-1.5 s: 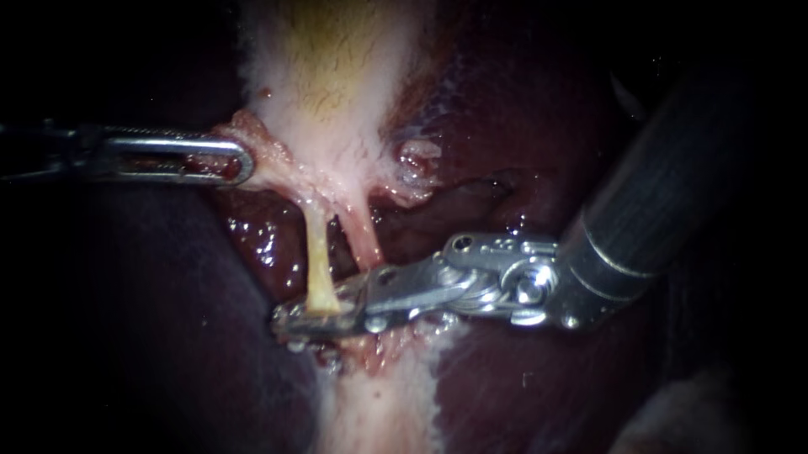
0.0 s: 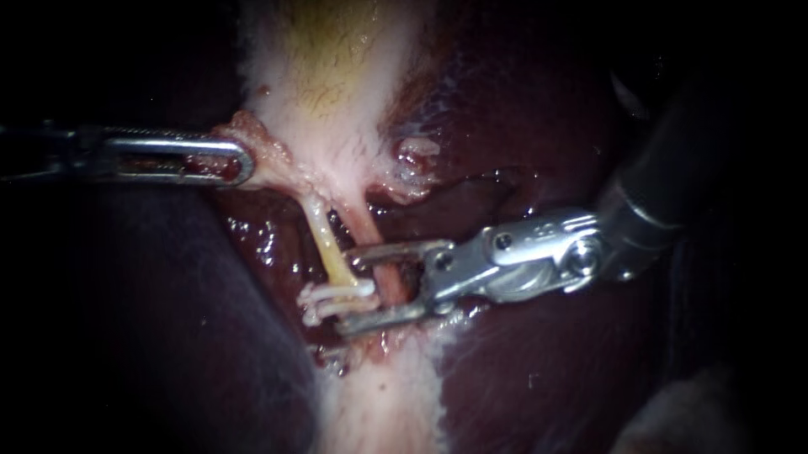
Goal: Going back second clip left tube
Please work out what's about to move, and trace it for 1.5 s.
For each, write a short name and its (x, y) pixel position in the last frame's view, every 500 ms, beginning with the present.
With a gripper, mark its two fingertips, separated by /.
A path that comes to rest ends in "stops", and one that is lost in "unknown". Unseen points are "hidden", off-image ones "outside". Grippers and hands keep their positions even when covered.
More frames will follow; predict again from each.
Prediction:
left gripper: (250, 159)/(247, 169) (249, 159)/(247, 169) (250, 160)/(247, 170) (278, 165)/(275, 175)
right gripper: (350, 257)/(340, 327) (430, 220)/(427, 297) (470, 206)/(471, 286) (472, 207)/(475, 289)

